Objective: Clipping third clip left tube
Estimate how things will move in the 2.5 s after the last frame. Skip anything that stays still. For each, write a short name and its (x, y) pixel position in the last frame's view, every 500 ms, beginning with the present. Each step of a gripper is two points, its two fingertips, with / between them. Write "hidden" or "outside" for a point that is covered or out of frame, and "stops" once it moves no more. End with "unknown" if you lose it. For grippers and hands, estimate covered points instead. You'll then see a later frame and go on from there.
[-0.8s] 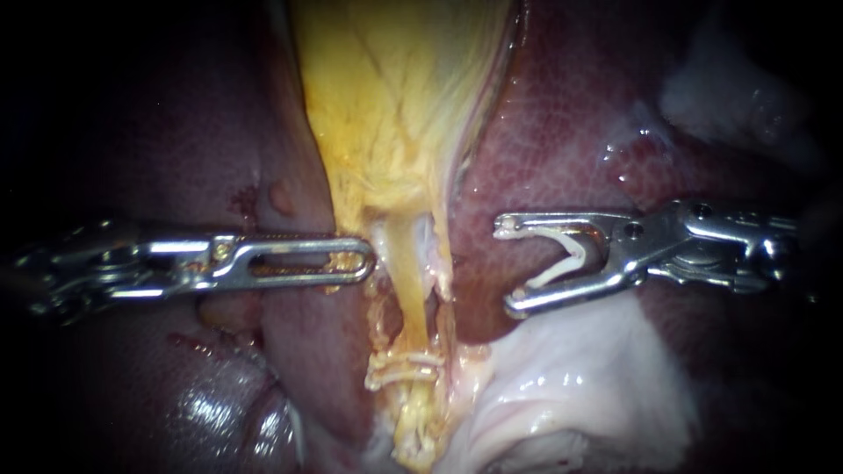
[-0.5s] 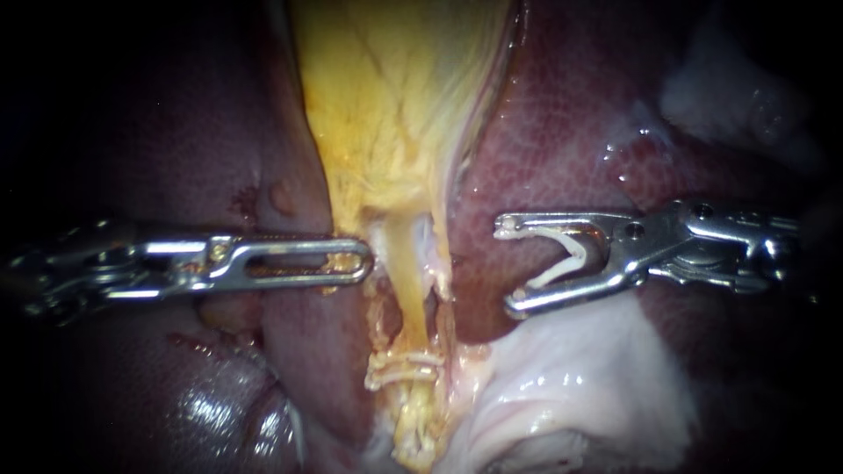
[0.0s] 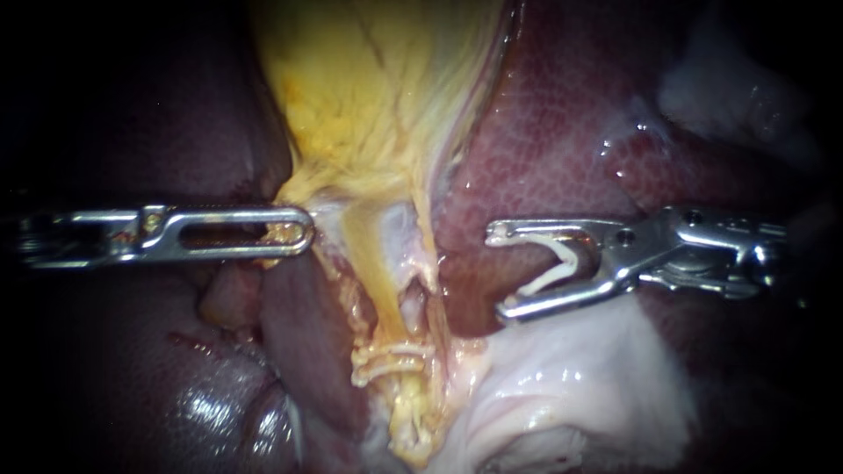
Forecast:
white surgical clip: (541, 265) (482, 299) (435, 327) hidden hidden hidden
right gripper: (487, 232)/(498, 312) (439, 268)/(442, 342) (396, 299)/(393, 363) (373, 304)/(369, 350) (350, 310)/(346, 336) (332, 315)/(327, 325)

